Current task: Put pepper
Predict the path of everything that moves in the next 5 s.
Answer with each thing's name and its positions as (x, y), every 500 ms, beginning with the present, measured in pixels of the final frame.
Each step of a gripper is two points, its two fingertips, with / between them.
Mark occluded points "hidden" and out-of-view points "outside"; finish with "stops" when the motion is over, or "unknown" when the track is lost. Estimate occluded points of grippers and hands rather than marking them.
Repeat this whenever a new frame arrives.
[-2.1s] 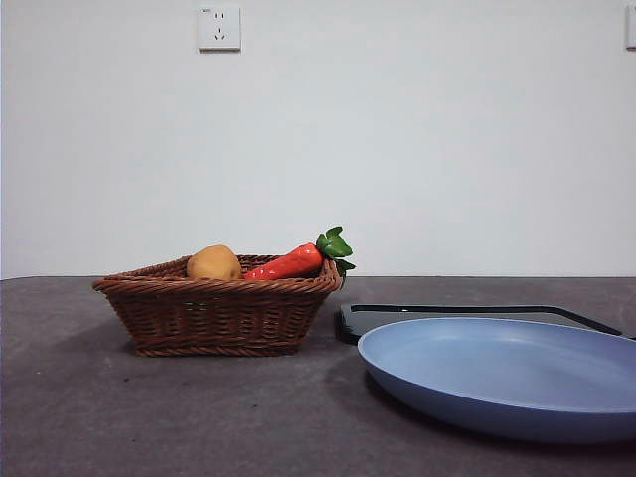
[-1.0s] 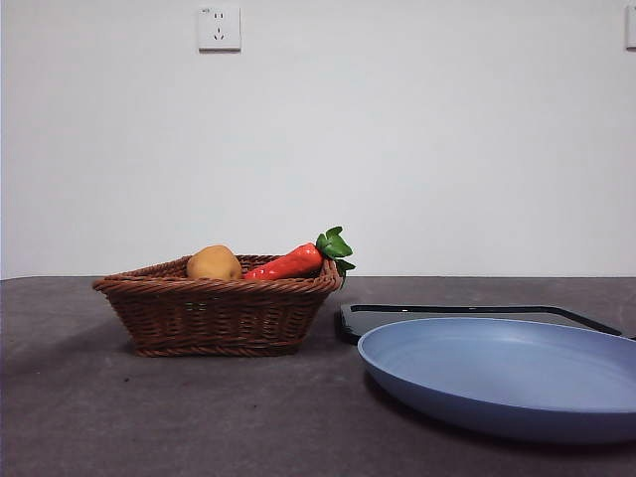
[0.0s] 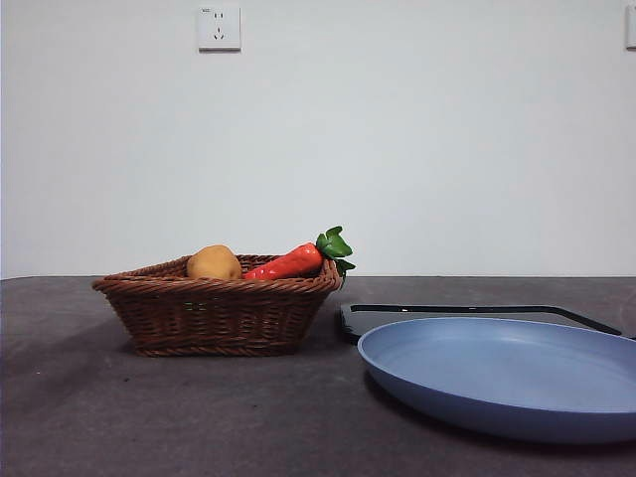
blue plate: (521, 379) (521, 379) (521, 374) (521, 362) (536, 161) (538, 110) (538, 110) (538, 110) (498, 146) (439, 200) (425, 219)
left gripper: outside outside outside outside (140, 140)/(193, 119) (204, 274)/(252, 278) (197, 306)/(234, 308) (193, 307)/(222, 308) (238, 270)/(269, 273) (311, 221)/(347, 226) (337, 209)/(380, 216)
right gripper: outside outside (614, 340)/(634, 344) (631, 333)/(634, 340) outside outside outside outside outside (523, 209)/(538, 214) (527, 210)/(541, 216)

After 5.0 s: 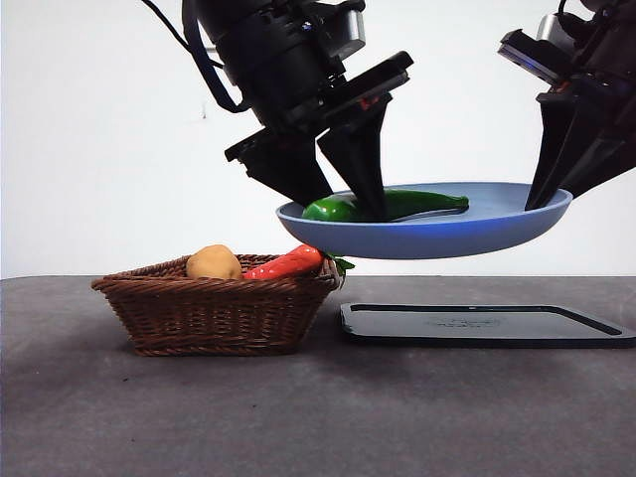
blue plate: (424, 220) (431, 215) (490, 279) (482, 302) (479, 310) stops
green pepper: (382, 205) (389, 200) (463, 268) (459, 291) (458, 299) stops
left gripper: (338, 213)/(381, 221) (324, 128)/(369, 106) outside outside outside outside outside outside outside outside outside
right gripper: (527, 210)/(541, 216) (530, 208)/(543, 214) (576, 283)/(587, 287) (566, 302)/(579, 312) (568, 229)/(601, 246) outside outside outside outside outside outside

